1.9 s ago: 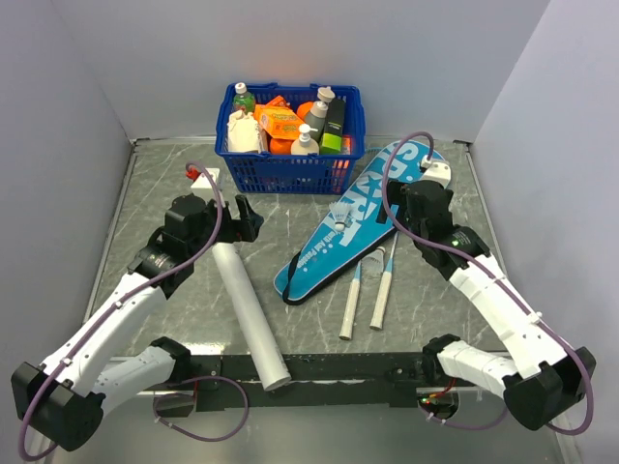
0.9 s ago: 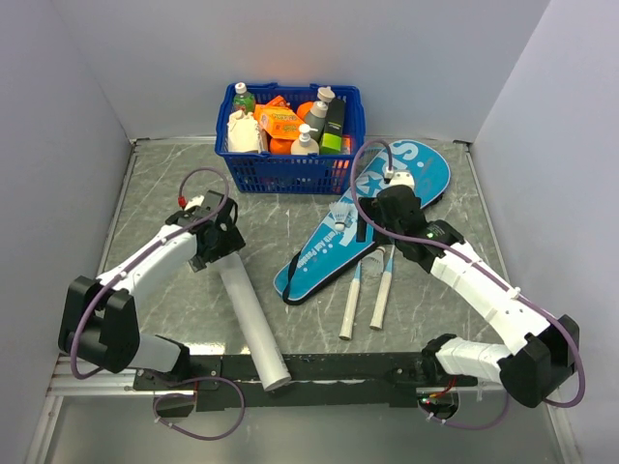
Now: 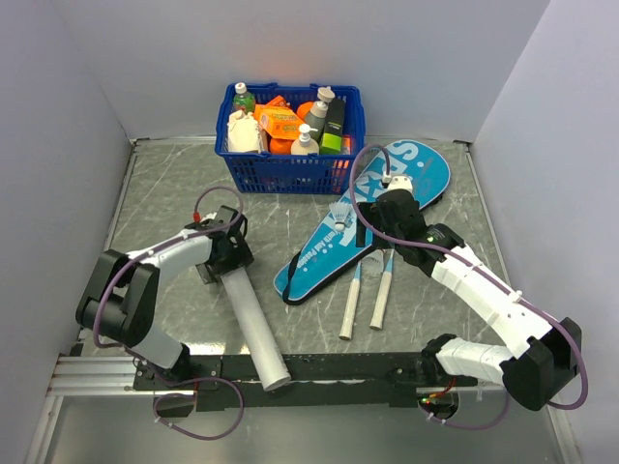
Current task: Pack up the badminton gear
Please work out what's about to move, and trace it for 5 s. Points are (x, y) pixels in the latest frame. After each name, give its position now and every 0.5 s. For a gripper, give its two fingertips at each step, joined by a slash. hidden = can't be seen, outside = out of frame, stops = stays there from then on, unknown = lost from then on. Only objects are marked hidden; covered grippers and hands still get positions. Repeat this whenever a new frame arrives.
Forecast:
white shuttlecock tube: (251, 316) (250, 317) (244, 275) (255, 269) (263, 293) (266, 303) stops
clear plastic tube lid: hidden hidden hidden (305, 206) (319, 251) (322, 264) stops
robot's left gripper: (216, 279)/(245, 265) (222, 274)/(243, 265) (236, 215)/(259, 213) (275, 205)/(294, 217) (307, 262)/(315, 287) (308, 270)/(316, 296) (311, 270)/(319, 295) stops
robot's right gripper: (360, 233)/(393, 232) (360, 234)/(393, 232) (356, 226)/(389, 224) (362, 232)/(395, 227) (359, 262)/(379, 247) (340, 271)/(349, 258) (320, 266)/(327, 257) (316, 263)/(320, 257) (313, 263)/(316, 259) (314, 264)/(314, 264) (317, 266)/(317, 266)

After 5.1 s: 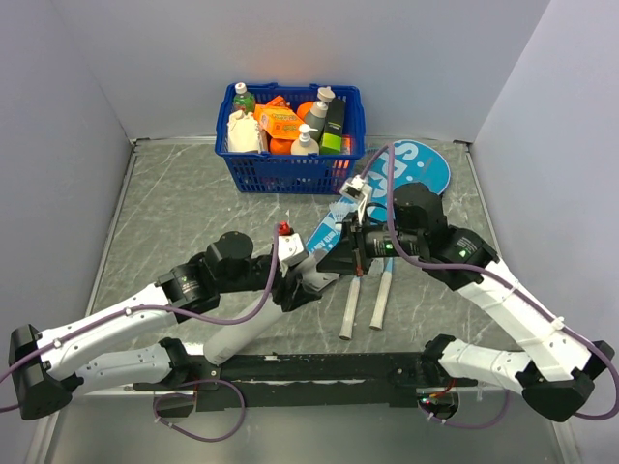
clear plastic tube lid: (324, 263) (349, 240) (371, 241) (391, 260) (412, 279) stops
white shuttlecock: hidden hidden hidden hidden hidden hidden (445, 250) (444, 249) (425, 234) (376, 240) (336, 239)
robot's right gripper: (317, 266)/(317, 266) (341, 245)/(341, 245) (393, 228)/(393, 228) (413, 266)/(413, 266) (409, 263)/(424, 273) (444, 248)/(462, 262) (444, 239)/(461, 251) (447, 243)/(452, 247) (442, 233)/(447, 237) (388, 241)/(393, 244) (345, 232)/(348, 236)

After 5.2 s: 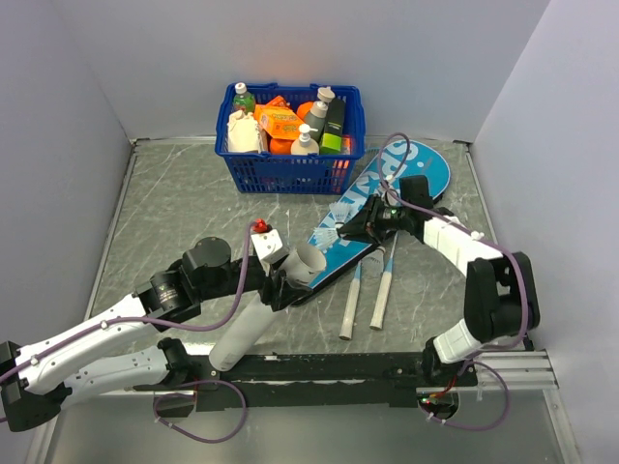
white shuttlecock: (327, 236) (331, 240) (338, 242) (338, 241) (338, 241) (337, 240) (338, 237) (349, 235) (366, 246) (365, 249) (346, 264)
robot's left gripper: (301, 265)/(312, 289) (303, 265)/(314, 289) (304, 265)/(314, 289) (303, 264)/(314, 289) (297, 263)/(307, 288) (298, 263)/(308, 288) (299, 263)/(309, 289) (303, 262)/(314, 287) (309, 260)/(322, 282) (313, 266)/(325, 290) (314, 276)/(324, 302)
robot's right gripper: (340, 231)/(343, 235) (337, 235)/(342, 241) (344, 234)/(360, 244) (331, 228)/(353, 224) (329, 237)/(348, 230) (331, 238)/(348, 231) (339, 233)/(339, 233) (356, 225)/(356, 225) (378, 243)/(378, 243) (377, 240)/(377, 240) (356, 254)/(356, 254)

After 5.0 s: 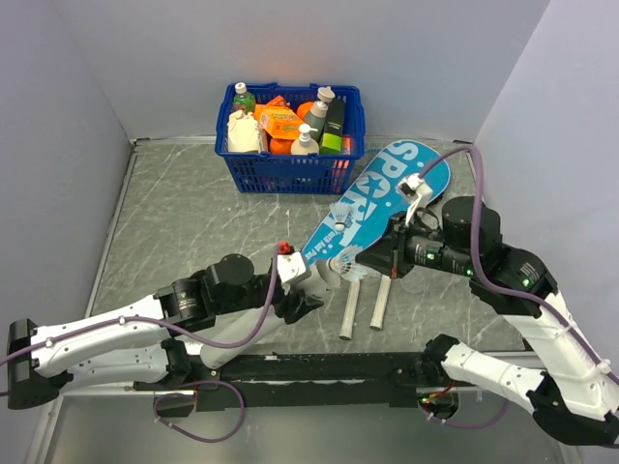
white shuttlecock: (346, 264) (329, 275) hidden hidden hidden hidden hidden hidden hidden hidden hidden
robot's right gripper: (354, 256)/(354, 256) (338, 271)/(338, 271) (317, 276)/(317, 276) (301, 285)/(301, 285) (304, 272)/(315, 264) (337, 199)/(357, 198) (331, 196)/(356, 191) (322, 195)/(345, 188) (322, 200)/(344, 193) (321, 211)/(344, 203) (322, 215)/(344, 208)

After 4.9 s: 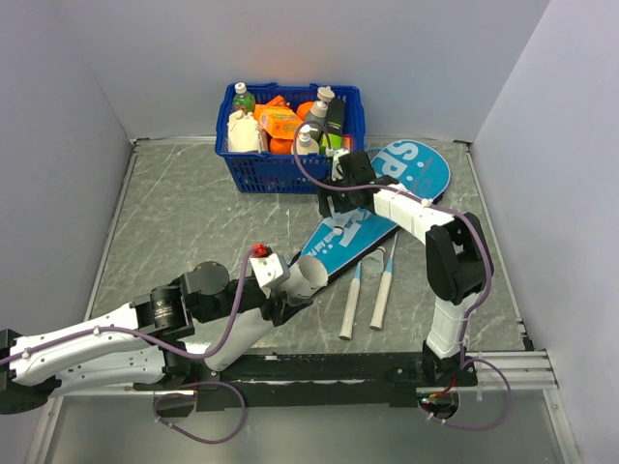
white shuttlecock: (339, 219) (337, 232) (339, 237) (338, 243) (351, 239) (359, 243) (356, 256) (340, 266) (323, 276) hidden hidden
robot's left gripper: (302, 273)/(313, 300) (302, 273)/(313, 300) (302, 274)/(313, 301) (302, 274)/(313, 301) (305, 276)/(316, 302) (314, 278)/(325, 304) (315, 277)/(327, 302) (314, 277)/(326, 303) (314, 280)/(325, 307) (308, 279)/(319, 306) (306, 277)/(318, 304)
robot's right gripper: (321, 212)/(343, 204) (329, 229)/(350, 223) (335, 235)/(348, 230) (340, 240)/(340, 240) (354, 226)/(354, 226) (367, 241)/(367, 241) (368, 259)/(368, 259) (355, 271)/(355, 271) (325, 276)/(325, 276) (300, 291)/(300, 291) (318, 260)/(326, 252)

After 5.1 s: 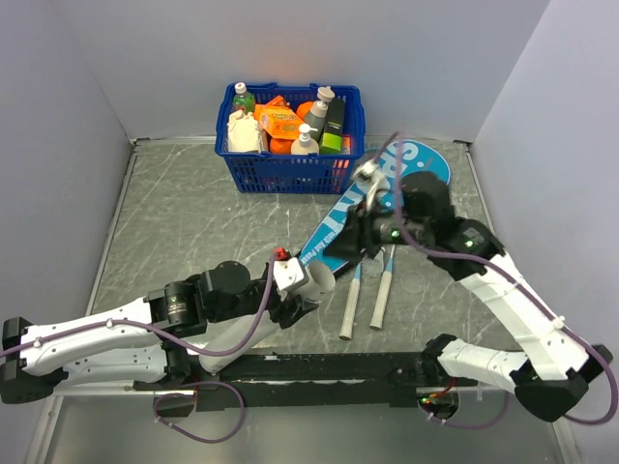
white shuttlecock: (374, 260) (374, 260) hidden hidden hidden hidden hidden (361, 205) (341, 235) (340, 259) (342, 267)
robot's right gripper: (322, 252)/(331, 244) (347, 234)/(365, 239) (352, 256)/(371, 270) (354, 253)/(371, 269) (371, 246)/(386, 262) (386, 246)/(391, 252) (396, 239)/(396, 239) (376, 204)/(376, 204) (344, 239)/(344, 239) (346, 259)/(346, 259) (347, 269)/(347, 269)

